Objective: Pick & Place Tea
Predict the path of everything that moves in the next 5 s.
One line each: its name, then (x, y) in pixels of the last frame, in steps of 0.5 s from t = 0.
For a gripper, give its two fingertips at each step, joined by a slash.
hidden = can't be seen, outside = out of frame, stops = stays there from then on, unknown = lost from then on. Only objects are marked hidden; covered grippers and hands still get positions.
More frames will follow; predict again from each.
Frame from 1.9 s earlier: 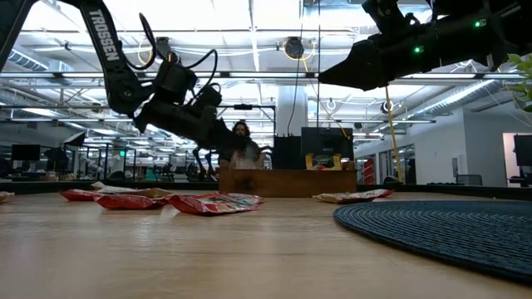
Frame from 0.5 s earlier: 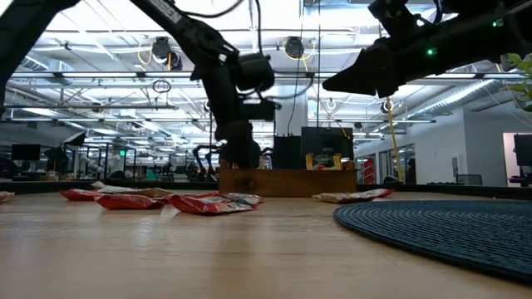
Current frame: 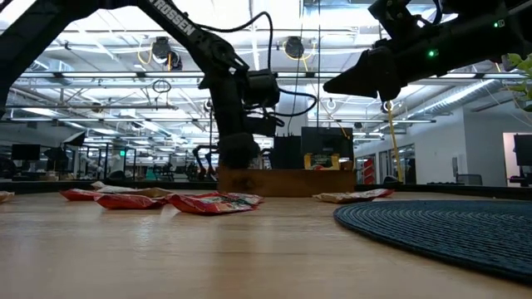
tan tea packet: (344, 198) (344, 198) (344, 198) (344, 198) (344, 198) (342, 198) (336, 198) (323, 198) (311, 199) (303, 199) (297, 183)
robot's left gripper: (245, 187)/(245, 187) (247, 186)/(247, 186) (257, 149)/(258, 149) (261, 53)/(261, 52) (231, 72)/(230, 70) (229, 77)/(229, 75) (228, 81)/(228, 79) stops
robot's right gripper: (325, 87)/(327, 86) (325, 88)/(327, 86) (325, 88)/(327, 87) (328, 115)/(328, 114) (364, 183)/(358, 181) (377, 187)/(383, 190) (368, 194)/(381, 200) (345, 182)/(357, 194) (314, 167)/(313, 168) (322, 205)/(312, 196) (333, 219)/(328, 217)

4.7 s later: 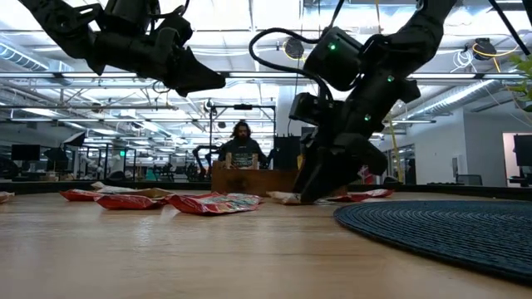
tan tea packet: (299, 199) (295, 173) (290, 148) (284, 124) (278, 99) (274, 85) (275, 84) (275, 84) (269, 81) (266, 79) (262, 65)
robot's left gripper: (228, 83)/(228, 80) (228, 83)/(228, 80) (242, 83)/(242, 78) (264, 81)/(265, 76) (268, 72)/(269, 66) (267, 74)/(269, 70) (264, 83)/(268, 75) (261, 87)/(268, 75) (265, 81)/(270, 64) (266, 79)/(268, 72) (255, 74)/(255, 73)
robot's right gripper: (329, 218)/(318, 210) (327, 213)/(326, 212) (285, 123)/(285, 123) (271, 87)/(271, 87) (269, 85)/(269, 85) (271, 83)/(271, 83) (272, 83)/(272, 83) (274, 83)/(274, 83) (266, 79)/(266, 79) (266, 78)/(266, 78) (272, 82)/(273, 80)

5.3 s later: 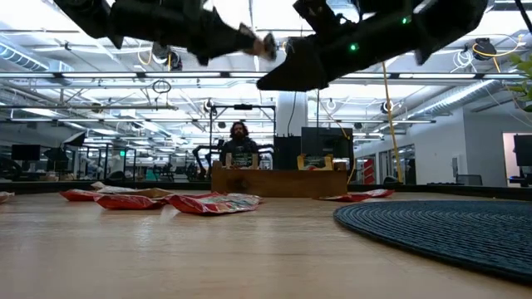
tan tea packet: (258, 46) (257, 0) (253, 0) (253, 0) (253, 0) (254, 0) (256, 2) (296, 74) (282, 73) (276, 71) (276, 69)
robot's left gripper: (255, 40)/(256, 39) outside outside outside outside outside (256, 2)/outside (264, 55)/(264, 45) (282, 66)/(284, 49) (285, 58)/(286, 42) (284, 57)/(285, 50)
robot's right gripper: (260, 87)/(262, 86) (275, 6)/(273, 14) outside/(259, 8) outside outside outside/(262, 1) (262, 5)/(262, 5) (304, 65)/(304, 65) (291, 64)/(291, 64) (287, 60)/(287, 60) (286, 58)/(286, 58)

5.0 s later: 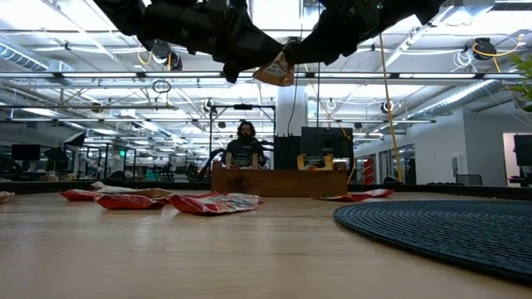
tan tea packet: (276, 69) (278, 74) (272, 82) (257, 97) (252, 119) (249, 142) (244, 159) (242, 169) (243, 174) stops
robot's left gripper: (284, 57)/(285, 50) (283, 57)/(283, 56) (283, 53)/(283, 53) (257, 75)/(257, 75) (240, 108)/(240, 108) (250, 128)/(250, 128) (243, 146)/(243, 146) (238, 153)/(240, 153) (243, 130)/(248, 130) (239, 132)/(238, 132) (240, 160)/(240, 160)
robot's right gripper: (286, 58)/(286, 58) (294, 71)/(294, 71) (301, 85)/(301, 85) (305, 86)/(305, 89) (303, 74)/(303, 77) (299, 68)/(299, 71) (300, 70)/(300, 74) (301, 71)/(301, 75) (304, 74)/(303, 77) (305, 76)/(304, 79) (307, 78)/(306, 81)

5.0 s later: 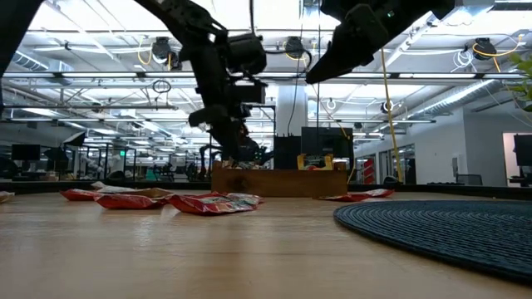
pale tea packet: (113, 189) (113, 189) (113, 189) (113, 189) (113, 189) (113, 189) (113, 189) (113, 189) (111, 189) (111, 189) (141, 189)
robot's left gripper: (240, 160)/(240, 160) (235, 181)/(235, 181) (245, 176)/(245, 176) (246, 172)/(245, 172) (252, 128)/(252, 128) (252, 80)/(252, 80) (154, 133)/(161, 135) (112, 174)/(128, 179) (105, 183)/(112, 187) (116, 194)/(117, 194) (151, 190)/(151, 190)
robot's right gripper: (307, 78)/(306, 81) (309, 81)/(308, 84) (309, 81)/(309, 84) (310, 82)/(309, 84) (314, 87)/(313, 90) (339, 118)/(337, 118) (340, 127)/(338, 126) (334, 121)/(331, 121) (332, 120)/(330, 119) (332, 120)/(330, 119) (329, 117)/(327, 116)

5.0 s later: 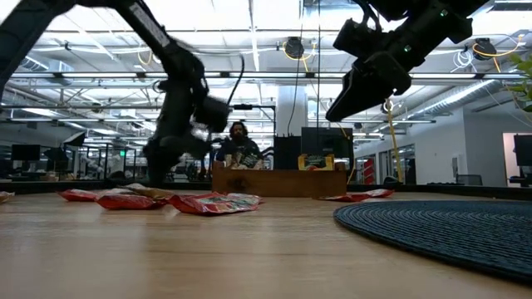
tan tea packet: (150, 194) (150, 194) (149, 194) (144, 194) (146, 188) (163, 160) (180, 133) (214, 100) (217, 95) (223, 91) (223, 93)
pale tea packet: (141, 189) (151, 189) (153, 190) (158, 190) stops
robot's left gripper: (151, 190)/(151, 190) (168, 154)/(170, 154) (156, 184)/(171, 188) (146, 195)/(163, 202) (146, 199)/(158, 203) (151, 195)/(152, 195) (184, 143)/(183, 143) (216, 112)/(215, 113) (220, 106)/(218, 108) (227, 102)/(226, 103) (228, 100)/(226, 103)
robot's right gripper: (329, 117)/(327, 116) (329, 116)/(327, 116) (328, 116)/(326, 115) (328, 116)/(326, 115) (328, 116)/(326, 115) (327, 115)/(326, 115) (304, 90)/(305, 92) (272, 84)/(271, 94) (242, 85)/(239, 99) (236, 80)/(234, 93) (235, 91)/(235, 91)

